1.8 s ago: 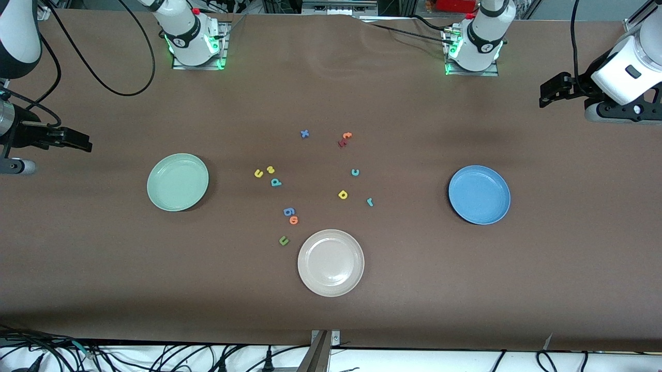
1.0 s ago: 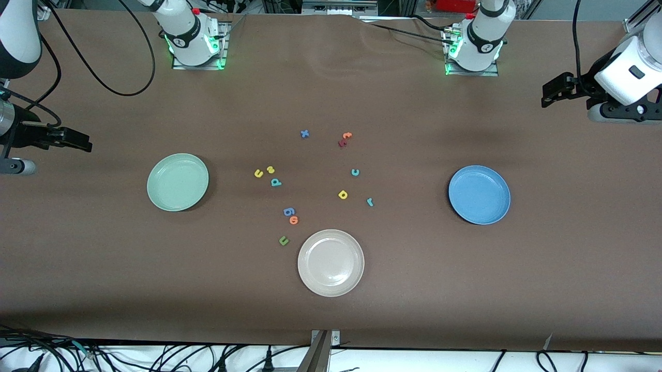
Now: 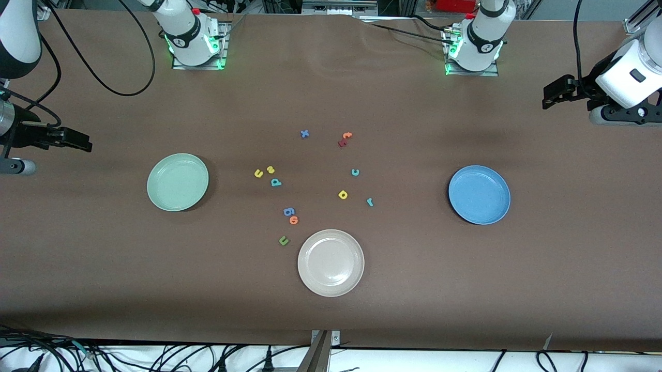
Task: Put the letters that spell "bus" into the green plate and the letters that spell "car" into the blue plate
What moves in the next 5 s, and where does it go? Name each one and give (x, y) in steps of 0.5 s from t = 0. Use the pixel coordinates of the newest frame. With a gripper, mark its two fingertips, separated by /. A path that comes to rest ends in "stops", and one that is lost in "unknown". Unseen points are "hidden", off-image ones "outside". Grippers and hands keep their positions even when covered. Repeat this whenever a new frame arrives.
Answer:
robot's left gripper: (544, 105)/(586, 106) (543, 104)/(584, 106) (543, 105)/(584, 106) (540, 107)/(582, 108) (540, 108)/(582, 108) (540, 108)/(581, 108) (540, 108)/(581, 108) (538, 112)/(578, 112) (519, 131)/(558, 132) (485, 150)/(522, 154) (414, 170)/(447, 175)
robot's right gripper: (51, 146)/(90, 148) (51, 146)/(90, 148) (51, 146)/(90, 148) (55, 148)/(94, 149) (105, 148)/(142, 154) (169, 161)/(200, 173) (209, 167)/(235, 179) (232, 166)/(255, 177) (244, 170)/(265, 180) (248, 170)/(264, 179) (250, 169)/(265, 178)

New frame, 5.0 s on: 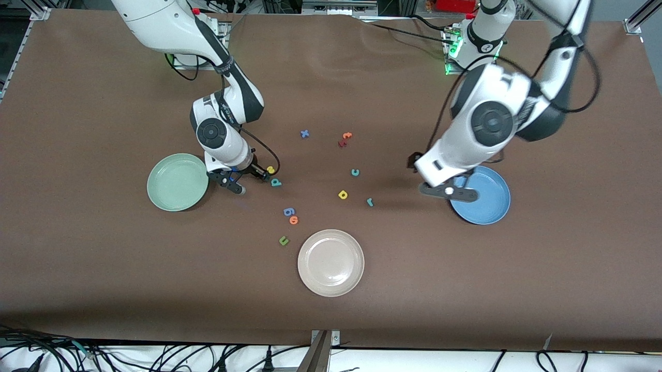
robot's left gripper: (413, 170)/(445, 175) (368, 180)/(397, 184) (347, 182)/(374, 184) (345, 175)/(371, 178) (346, 171)/(366, 173) (349, 172)/(362, 173) (351, 173)/(359, 173) (361, 172)/(369, 172) (398, 173)/(406, 174) (443, 183)/(451, 185) (477, 189)/(485, 191)
robot's right gripper: (250, 169)/(265, 178) (253, 170)/(264, 177) (256, 172)/(262, 176) (252, 169)/(258, 172) (198, 170)/(206, 173) (160, 173)/(168, 175) (161, 175)/(168, 176) (159, 174)/(171, 176) (148, 174)/(174, 179) (180, 164)/(206, 173) (234, 156)/(258, 168)

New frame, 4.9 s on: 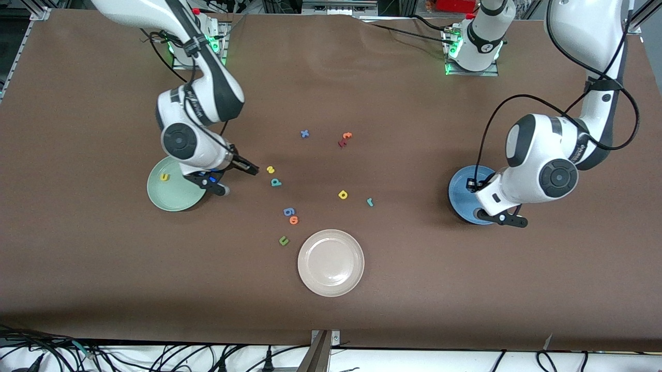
robot's left gripper: (473, 189)/(482, 191) (485, 191)/(496, 193) (482, 194)/(512, 199) (480, 198)/(511, 203) (469, 198)/(500, 204) (452, 197)/(482, 204) (411, 205)/(440, 209) (374, 209)/(401, 210) (359, 206)/(385, 204) (355, 205)/(381, 203) (357, 202)/(374, 201)
robot's right gripper: (229, 156)/(253, 168) (257, 159)/(278, 172) (260, 160)/(278, 170) (262, 163)/(278, 172) (266, 166)/(275, 171) (267, 167)/(274, 171) (260, 167)/(266, 171) (216, 167)/(224, 170) (171, 172)/(180, 174) (171, 174)/(179, 175) (163, 173)/(188, 178)

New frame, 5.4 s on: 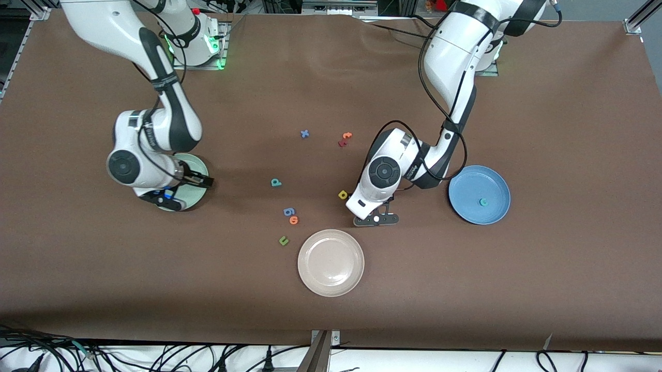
robot's left gripper: (360, 203)/(373, 202) (363, 202)/(372, 201) (365, 202)/(371, 202) (368, 201)/(373, 201) (396, 205)/(402, 206) (437, 206)/(443, 207) (467, 205)/(473, 207) (484, 201)/(489, 203) (473, 195)/(495, 206) (426, 192)/(452, 203) (369, 188)/(396, 196)
robot's right gripper: (186, 171)/(211, 180) (226, 169)/(245, 186) (262, 168)/(277, 188) (268, 171)/(281, 190) (271, 175)/(280, 188) (274, 179)/(278, 186) (273, 180)/(277, 186) (243, 176)/(248, 182) (191, 173)/(198, 178) (183, 171)/(190, 174) (180, 172)/(194, 177)

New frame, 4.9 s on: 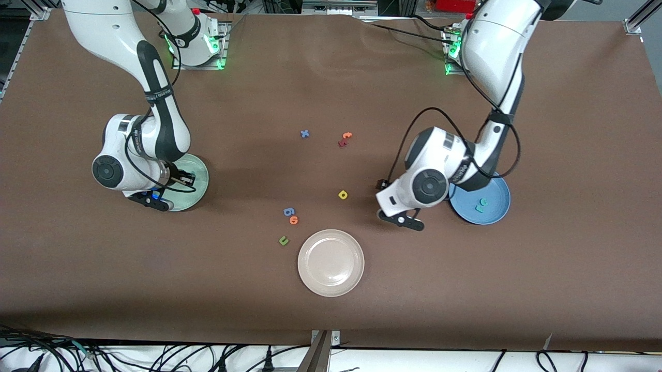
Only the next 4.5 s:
robot's left gripper: (384, 188)/(411, 197) (342, 181)/(369, 188) (337, 189)/(363, 195) (333, 191)/(359, 197) (333, 189)/(356, 195) (336, 191)/(352, 195) (339, 192)/(350, 195) (339, 193)/(347, 195) (341, 195)/(349, 196) (369, 205)/(378, 206)
robot's right gripper: (183, 173)/(192, 176) (170, 173)/(195, 182) (135, 164)/(163, 174) (88, 154)/(122, 164) (79, 151)/(115, 161) (81, 151)/(116, 160) (84, 156)/(118, 163) (75, 155)/(113, 158) stops

